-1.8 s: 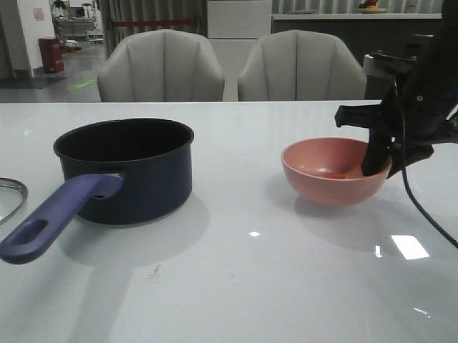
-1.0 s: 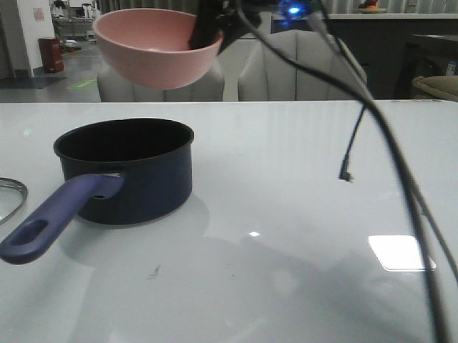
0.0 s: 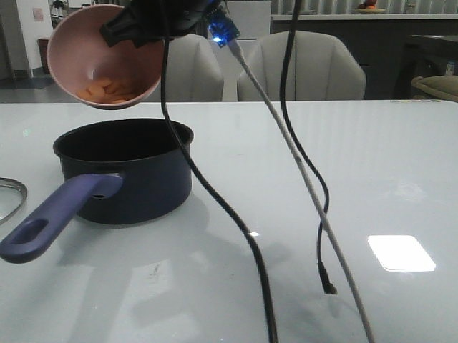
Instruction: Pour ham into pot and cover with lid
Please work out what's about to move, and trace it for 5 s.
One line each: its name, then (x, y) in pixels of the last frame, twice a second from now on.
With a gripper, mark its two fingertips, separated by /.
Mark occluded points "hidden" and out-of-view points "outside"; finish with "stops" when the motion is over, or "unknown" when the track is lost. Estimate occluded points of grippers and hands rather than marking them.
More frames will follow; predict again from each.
pink bowl: (106, 57) (97, 47) (94, 35) (113, 16) (112, 38) (116, 50) (150, 29) (208, 22) (267, 15) (325, 26) (380, 101)
orange ham slices: (107, 91) (102, 84) (100, 73) (112, 53) hidden hidden hidden hidden hidden hidden hidden
right gripper: (106, 38)/(136, 45) (101, 35)/(122, 41) (100, 30)/(115, 34) (117, 17)/(130, 19) (120, 57)/(137, 56) (125, 76)/(143, 74) (132, 27)/(150, 27) outside outside outside (422, 118)/(451, 133)

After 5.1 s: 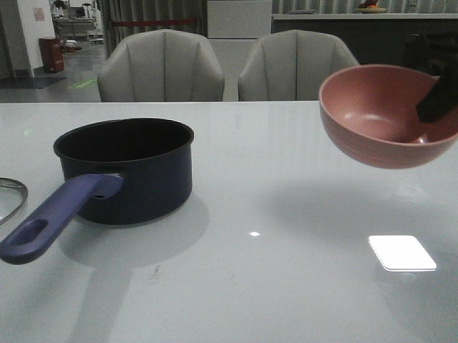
pink bowl: (391, 116) (369, 171) (374, 188) stops
right gripper: (422, 118)/(451, 133) (394, 170)/(422, 172) (391, 176)/(425, 176) (404, 87)/(438, 83) outside outside outside outside outside outside outside

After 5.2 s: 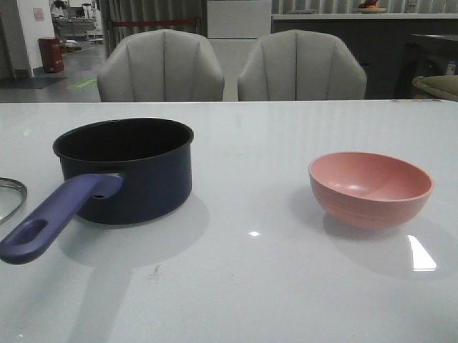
glass lid with blue knob: (0, 200) (0, 200) (0, 200) (0, 200) (0, 139) (85, 90) (115, 113) (120, 131) stops
left gripper: outside outside outside outside outside (63, 63)/(115, 69) (88, 93)/(138, 100) (96, 112)/(144, 119) (91, 87)/(140, 95) (51, 38)/(86, 45) (0, 20)/(18, 27)

